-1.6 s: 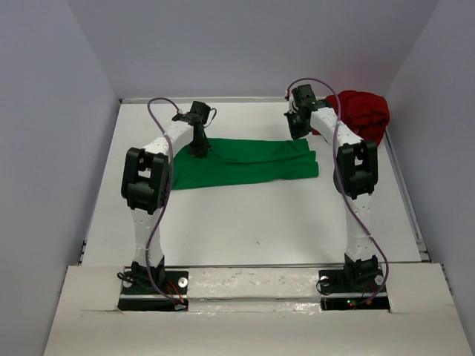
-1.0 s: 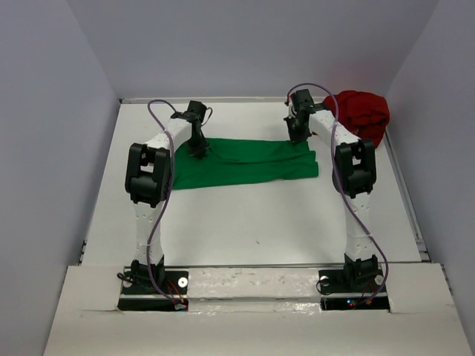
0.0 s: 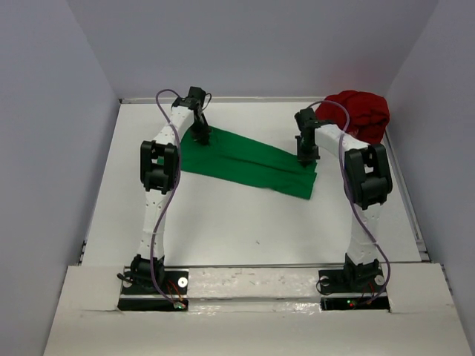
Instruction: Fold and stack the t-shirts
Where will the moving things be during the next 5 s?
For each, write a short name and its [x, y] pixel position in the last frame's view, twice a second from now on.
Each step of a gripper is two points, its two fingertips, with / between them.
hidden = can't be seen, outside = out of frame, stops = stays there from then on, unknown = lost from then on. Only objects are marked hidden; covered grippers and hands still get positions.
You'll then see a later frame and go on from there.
robot's right gripper: [305, 165]/[305, 165] [291, 194]/[291, 194] [290, 184]/[290, 184] [292, 175]/[292, 175] [276, 171]/[276, 171] [289, 155]/[289, 155] [293, 157]/[293, 157] [288, 155]/[288, 155] [291, 160]/[291, 160] [296, 169]/[296, 169] [292, 175]/[292, 175]

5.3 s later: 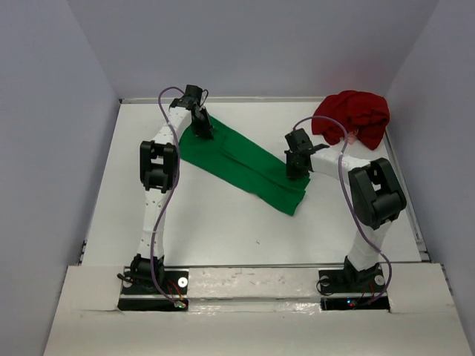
green t-shirt: [242, 164] [231, 164] [219, 167] [211, 173] [211, 176] [212, 180] [214, 184] stops
robot's left gripper: [212, 138]/[212, 138] [213, 137]/[213, 137] [213, 133]/[213, 133] [215, 133]/[215, 133] [223, 135]/[223, 135] [214, 136]/[226, 134] [203, 117]/[224, 115] [202, 118]/[224, 117] [188, 131]/[188, 131] [196, 134]/[196, 134] [191, 136]/[191, 136]
robot's right gripper: [289, 179]/[289, 179] [262, 189]/[262, 189] [242, 203]/[242, 203] [222, 221]/[222, 221] [216, 230]/[216, 230] [221, 233]/[223, 232] [227, 241]/[241, 234] [231, 214]/[240, 209] [257, 131]/[257, 131] [249, 155]/[249, 155] [242, 157]/[242, 157]

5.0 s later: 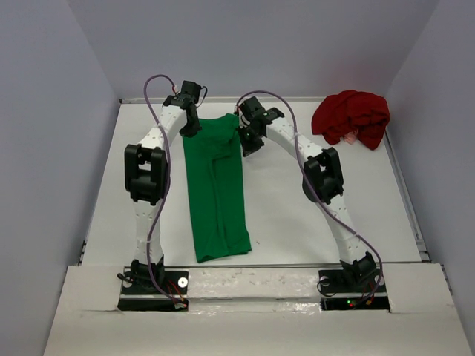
green t-shirt: [217, 186] [217, 186] [217, 187] [224, 188] [237, 183] [245, 180] [250, 178] stops
robot's left gripper: [191, 136]/[191, 136] [191, 145]/[191, 145] [194, 151]/[194, 151] [212, 151]/[212, 151] [222, 144]/[222, 144] [226, 143]/[226, 143] [215, 131]/[218, 131] [208, 125]/[220, 124] [205, 187]/[216, 184] [220, 224]/[230, 222] [231, 245]/[242, 243]
robot's right gripper: [243, 156]/[243, 156] [231, 167]/[231, 167] [237, 172]/[237, 172] [245, 172]/[245, 172] [260, 169]/[260, 169] [271, 163]/[271, 163] [270, 165]/[272, 165] [269, 157]/[280, 153] [279, 207]/[291, 206] [279, 234]/[289, 235] [276, 242]/[287, 243]

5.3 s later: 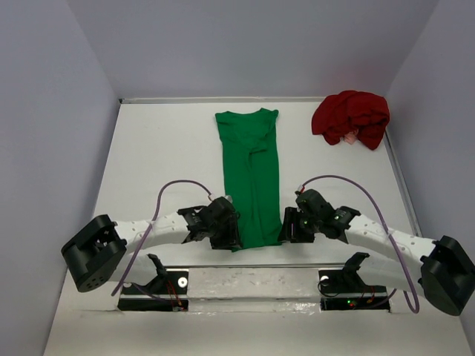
green t-shirt: [252, 178] [252, 178] [252, 178] [251, 178] [251, 178] [250, 177] [250, 172] [249, 164] [250, 161] [250, 158] [250, 156]
robot's left gripper: [230, 247]/[241, 245] [225, 249]/[237, 246] [233, 248]/[244, 245] [237, 246]/[239, 246] [236, 245]/[236, 245] [231, 244]/[231, 244] [234, 232]/[234, 232] [222, 203]/[222, 203] [226, 191]/[226, 191] [226, 178]/[226, 178] [228, 174]/[228, 174]
robot's right gripper: [277, 241]/[288, 242] [278, 241]/[290, 242] [272, 240]/[284, 241] [277, 241]/[277, 241] [275, 243]/[275, 243] [280, 238]/[280, 238] [274, 223]/[274, 223] [272, 201]/[272, 201] [274, 179]/[274, 179] [274, 171]/[274, 171] [275, 172]/[275, 172]

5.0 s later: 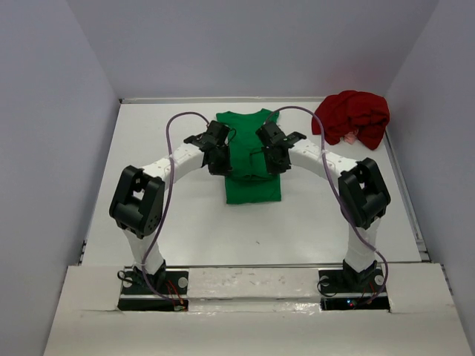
robot's left gripper: [228, 174]/[228, 174] [230, 171]/[230, 171] [229, 167]/[229, 167] [219, 169]/[237, 167] [215, 153]/[235, 151] [240, 171]/[240, 171] [243, 174]/[243, 174] [241, 170]/[241, 170] [240, 164]/[240, 164] [236, 160]/[236, 160] [224, 155]/[224, 155]
robot's right gripper: [275, 173]/[275, 173] [277, 168]/[277, 168] [275, 166]/[275, 166] [270, 159]/[276, 157] [271, 148]/[279, 146] [270, 166]/[270, 166] [269, 172]/[269, 172] [265, 169]/[265, 169] [261, 162]/[261, 162] [265, 154]/[265, 154] [273, 145]/[273, 145]

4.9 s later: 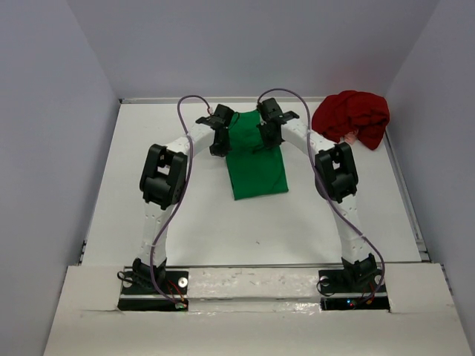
green t-shirt: [253, 152] [253, 152] [253, 152] [253, 152] [253, 152] [253, 152] [253, 152] [254, 152] [255, 161] [251, 179] [253, 188]
robot's left gripper: [224, 156]/[224, 156] [222, 153]/[222, 153] [225, 163]/[225, 163] [213, 186]/[229, 184] [223, 195]/[238, 192] [233, 172]/[235, 171] [243, 168]/[243, 168] [244, 170]/[244, 170] [242, 179]/[242, 179] [244, 202]/[244, 202] [240, 207]/[240, 207]
robot's right gripper: [271, 147]/[271, 147] [283, 136]/[283, 136] [283, 162]/[283, 162] [279, 186]/[293, 185] [279, 192]/[293, 192] [281, 167]/[281, 167] [271, 166]/[271, 166] [270, 167]/[270, 167] [273, 179]/[273, 179] [272, 196]/[272, 196] [265, 212]/[265, 212]

